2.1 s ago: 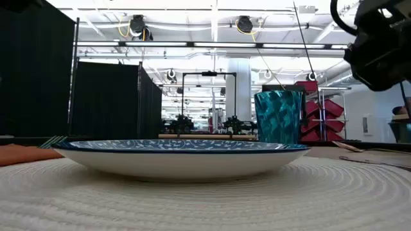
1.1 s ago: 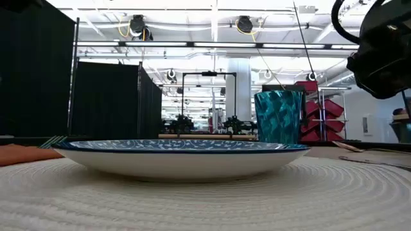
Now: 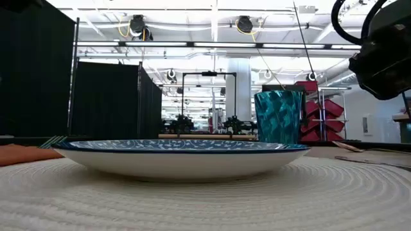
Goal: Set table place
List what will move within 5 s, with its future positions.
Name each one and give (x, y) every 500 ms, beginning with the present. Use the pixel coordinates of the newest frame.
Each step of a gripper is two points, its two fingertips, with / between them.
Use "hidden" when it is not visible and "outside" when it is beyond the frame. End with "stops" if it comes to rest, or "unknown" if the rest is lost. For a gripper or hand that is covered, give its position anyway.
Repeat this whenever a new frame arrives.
shiny metal spoon: (367, 150) (367, 150) (367, 150) (367, 150) (367, 150) (367, 150) (367, 150) (367, 150) (367, 149) (370, 127) (375, 90)
right gripper: outside outside outside (360, 129)/(373, 126) (365, 133)/(376, 132) (369, 138)/(379, 138) (373, 145)/(383, 144) (376, 151)/(383, 150) (376, 153)/(381, 152) (382, 130)/(385, 130) (390, 92)/(394, 92)

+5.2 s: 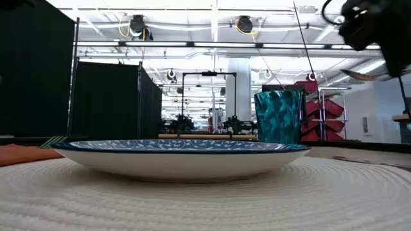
shiny metal spoon: (376, 76) (395, 114) (401, 135) (400, 143) (399, 152) stops
teal textured cup: (278, 121) (278, 121) (278, 121) (278, 121) (278, 121) (278, 121) (278, 121) (280, 119) (283, 116) (304, 92) (313, 112)
right gripper: (394, 76)/(398, 77) outside outside outside outside (333, 96)/(350, 107) (299, 90)/(310, 101) (294, 98)/(303, 105) (292, 114)/(297, 115) (313, 90)/(318, 92) (322, 105)/(326, 105)

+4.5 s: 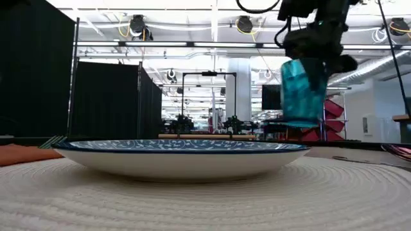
teal textured cup: (304, 92) (313, 112) (304, 120) stops
left gripper: outside outside outside outside outside outside outside outside (108, 25)/(112, 35) (111, 49)/(114, 57) (112, 58)/(114, 65)
right gripper: (313, 90)/(318, 92) (322, 105)/(326, 105) (313, 115)/(317, 115) (309, 119)/(315, 119) (307, 113)/(318, 114) (304, 90)/(314, 94) outside outside outside outside outside

